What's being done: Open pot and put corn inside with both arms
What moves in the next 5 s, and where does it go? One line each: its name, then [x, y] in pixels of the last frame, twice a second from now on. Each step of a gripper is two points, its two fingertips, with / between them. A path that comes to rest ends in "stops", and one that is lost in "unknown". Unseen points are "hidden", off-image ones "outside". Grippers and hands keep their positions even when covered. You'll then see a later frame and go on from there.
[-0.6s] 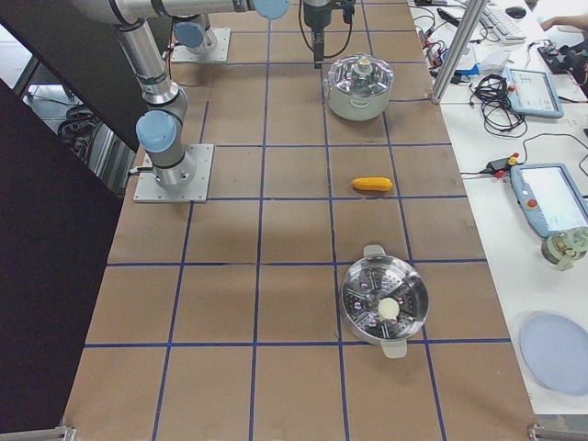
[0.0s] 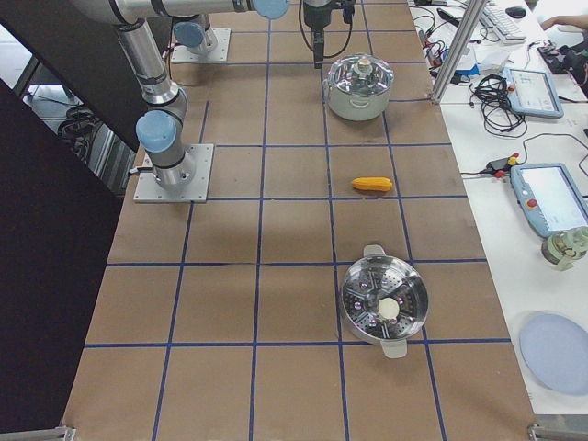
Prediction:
yellow corn cob: [372, 184] [372, 184] [372, 184] [372, 184] [372, 184] [372, 184] [379, 140] [383, 98] [377, 89] [372, 89] [366, 90]
glass pot lid: [361, 73] [361, 73] [361, 73] [361, 73] [361, 73] [361, 73] [361, 37] [360, 12] [357, 20] [354, 31] [352, 41]
right gripper: [318, 68]/[318, 63] [336, 93]/[336, 87] [354, 117]/[354, 111] [366, 141]/[367, 134] [373, 164]/[374, 157] [380, 188]/[380, 180] [385, 145]/[385, 138] [387, 102]/[386, 96] [381, 85]/[381, 79] [375, 76]/[375, 69] [369, 66]/[369, 59]
left gripper: outside outside outside outside outside [367, 66]/[365, 60] [367, 32]/[365, 26] outside outside outside outside

